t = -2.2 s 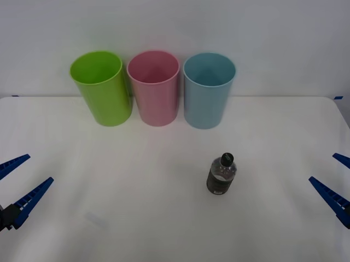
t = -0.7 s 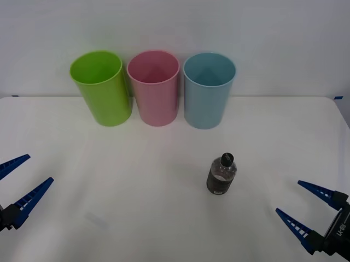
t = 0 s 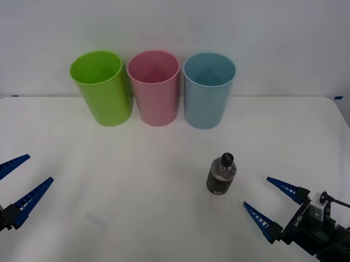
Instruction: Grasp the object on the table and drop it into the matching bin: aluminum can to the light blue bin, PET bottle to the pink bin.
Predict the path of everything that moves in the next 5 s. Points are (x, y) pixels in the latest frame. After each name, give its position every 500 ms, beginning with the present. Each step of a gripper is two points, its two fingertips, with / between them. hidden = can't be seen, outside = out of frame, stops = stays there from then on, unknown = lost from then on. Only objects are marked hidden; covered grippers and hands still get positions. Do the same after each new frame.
PET bottle with black cap and label: (221, 175) (221, 175) (221, 175) (221, 175) (220, 175) (220, 175) (215, 160) (208, 140) (198, 109) (190, 68) (180, 39)
robot's right gripper: (248, 203)/(269, 180) (226, 195)/(249, 174) (210, 187)/(234, 167) (199, 179)/(224, 161) (201, 176)/(221, 162) (208, 171)/(215, 166) (205, 161)/(212, 156) (194, 137)/(201, 132) (182, 107)/(189, 102) (173, 66)/(181, 63) (165, 34)/(172, 33)

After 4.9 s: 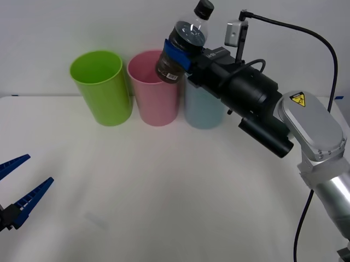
PET bottle with black cap and label: (183, 43) (173, 29) (163, 25) (157, 25) (156, 41) (156, 88) (155, 95) (153, 100) stops
robot's right gripper: (166, 39)/(173, 38) (159, 25)/(167, 24) (152, 20)/(161, 20) (146, 20)/(155, 20) (142, 21)/(158, 21) (138, 24)/(171, 25) (153, 40)/(185, 36) (172, 71)/(202, 60) (201, 112)/(230, 95) (237, 155)/(263, 132) (268, 189)/(292, 162)

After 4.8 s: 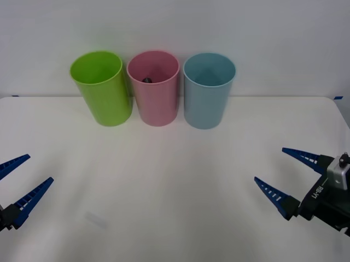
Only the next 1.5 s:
robot's right gripper: (258, 177)/(283, 151) (279, 204)/(300, 176) (294, 226)/(312, 199) (297, 236)/(314, 209)

